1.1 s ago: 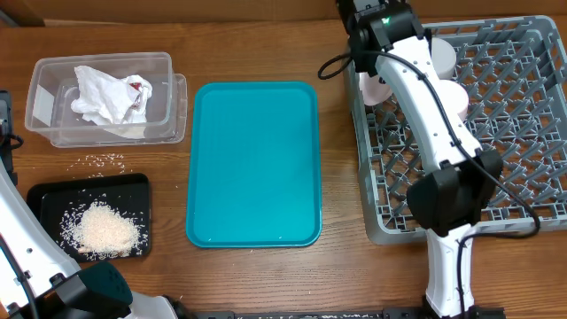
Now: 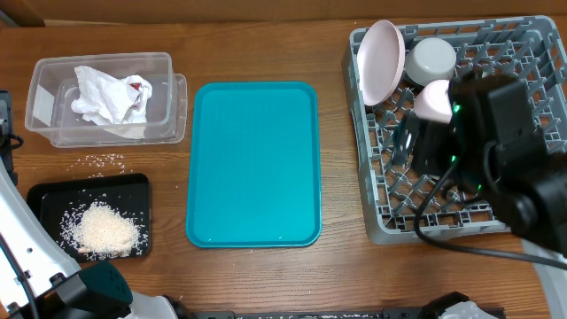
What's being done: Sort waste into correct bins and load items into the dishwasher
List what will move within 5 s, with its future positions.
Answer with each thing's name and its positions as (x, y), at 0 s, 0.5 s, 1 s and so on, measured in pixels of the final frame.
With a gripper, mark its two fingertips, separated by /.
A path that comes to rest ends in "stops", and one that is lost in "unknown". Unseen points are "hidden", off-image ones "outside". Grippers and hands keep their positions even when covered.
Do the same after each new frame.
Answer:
robot's right gripper: (391, 139)/(451, 147) (376, 160)/(431, 166) (371, 166)/(426, 171) (372, 157)/(427, 153) (386, 183)/(435, 180) (388, 184)/(433, 178) (395, 181)/(440, 175) (418, 177)/(464, 179) stops

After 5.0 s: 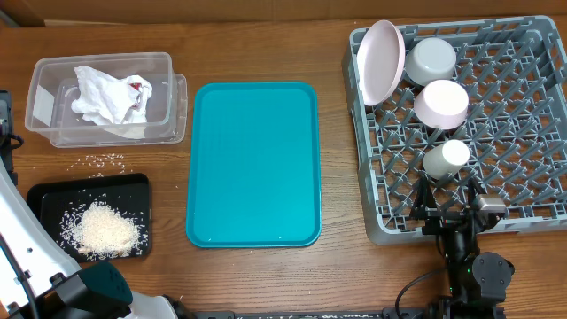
robot's left gripper: (1, 175)/outside (12, 200)/(15, 144) (47, 223)/(63, 167) (135, 195)/(165, 163) (137, 216)/(172, 191) (133, 197)/(179, 184) (136, 192)/(185, 186) (143, 190)/(192, 187) stops

